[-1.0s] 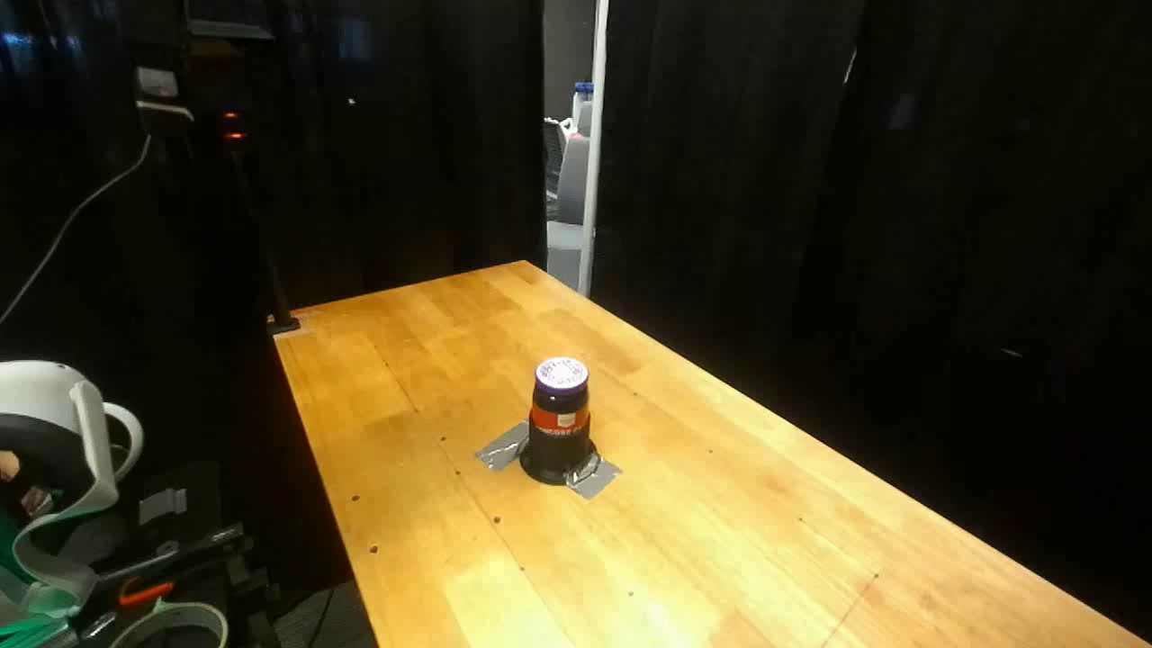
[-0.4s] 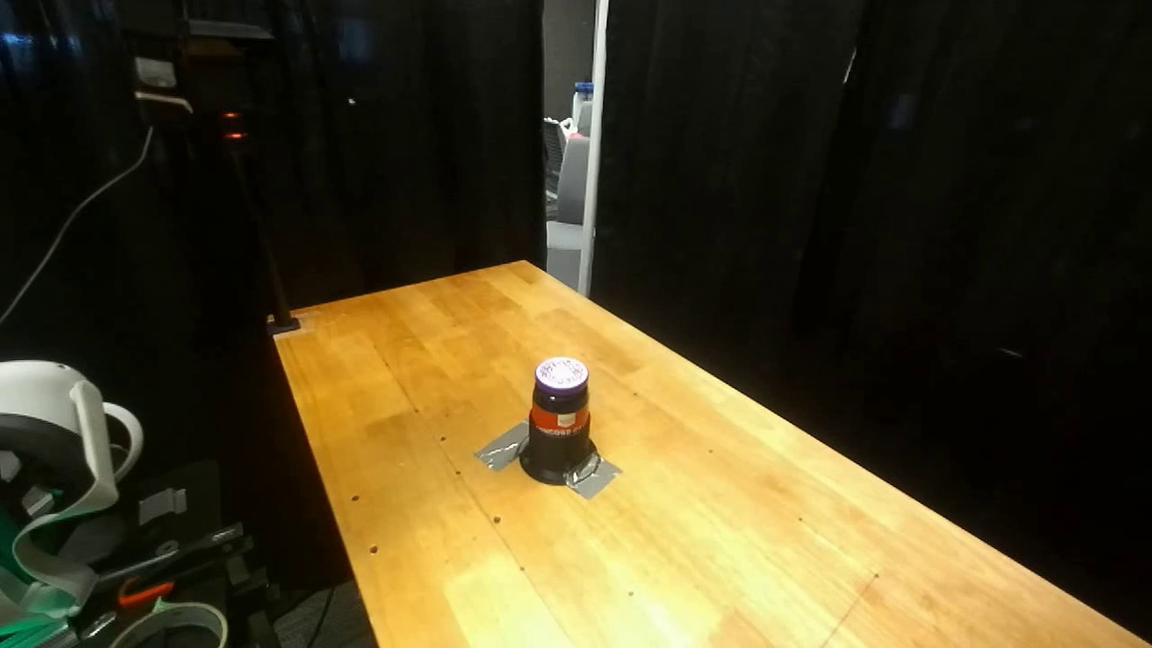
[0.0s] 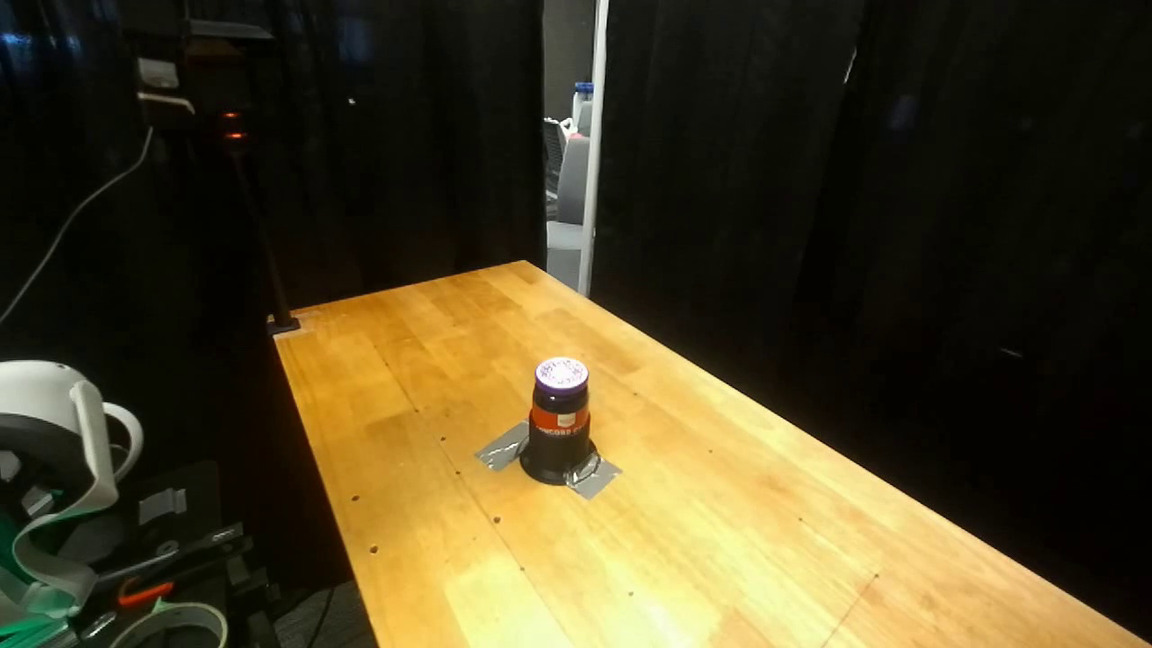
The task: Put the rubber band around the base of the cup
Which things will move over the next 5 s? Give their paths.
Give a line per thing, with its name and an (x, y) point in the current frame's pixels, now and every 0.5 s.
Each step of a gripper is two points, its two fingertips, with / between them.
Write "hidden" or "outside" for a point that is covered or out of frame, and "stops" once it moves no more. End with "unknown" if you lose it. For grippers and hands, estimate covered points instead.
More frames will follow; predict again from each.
tan rubber band: (167, 101) (322, 112) (454, 196) (509, 279) (551, 337) (575, 361) (578, 370) (570, 375) (564, 383) (558, 390) (554, 389)
gripper: (178, 124)/(184, 122) (347, 125)/(318, 125) (478, 209)/(438, 202) (530, 296)/(491, 278) (567, 357)/(534, 331) (593, 387)/(565, 359) (587, 389)/(562, 359) (576, 391)/(552, 356) (552, 398)/(531, 361) (553, 425)/(536, 387) (554, 420)/(541, 388)

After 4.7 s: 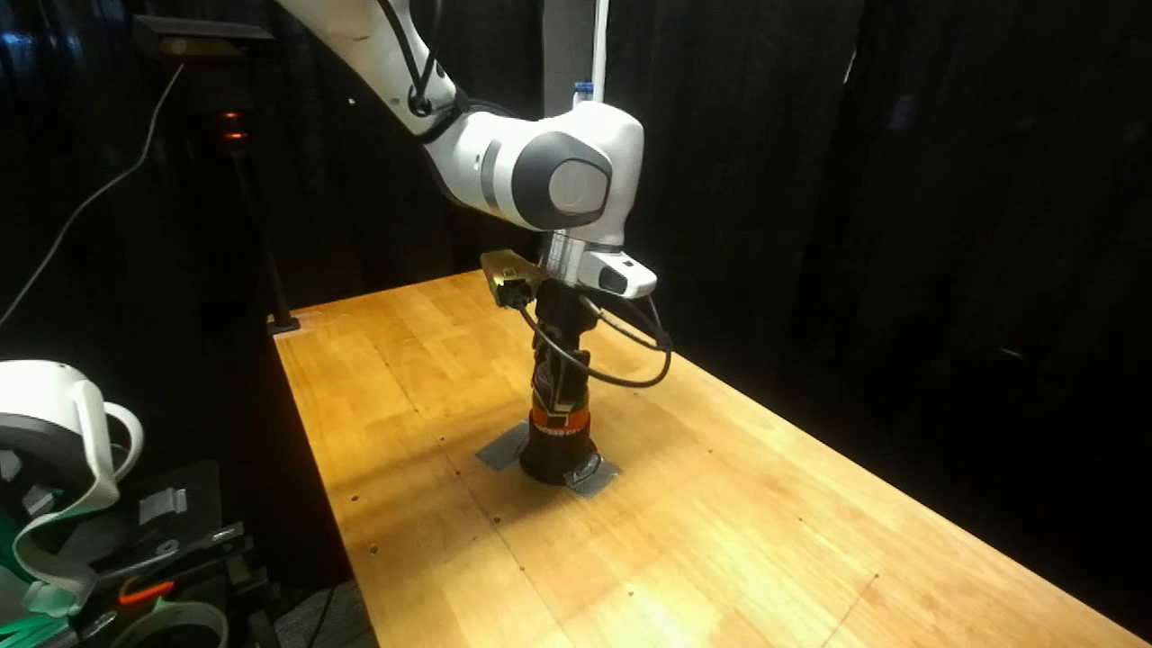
gripper: (555, 425)/(539, 389) (552, 412)/(541, 381) (533, 392)/(527, 370) (509, 412)/(508, 407) (528, 401)/(528, 400) (502, 404)/(502, 403) (511, 412)/(511, 411) (516, 406)/(516, 405) (523, 408)/(523, 408) (531, 417)/(531, 416) (542, 392)/(542, 391)

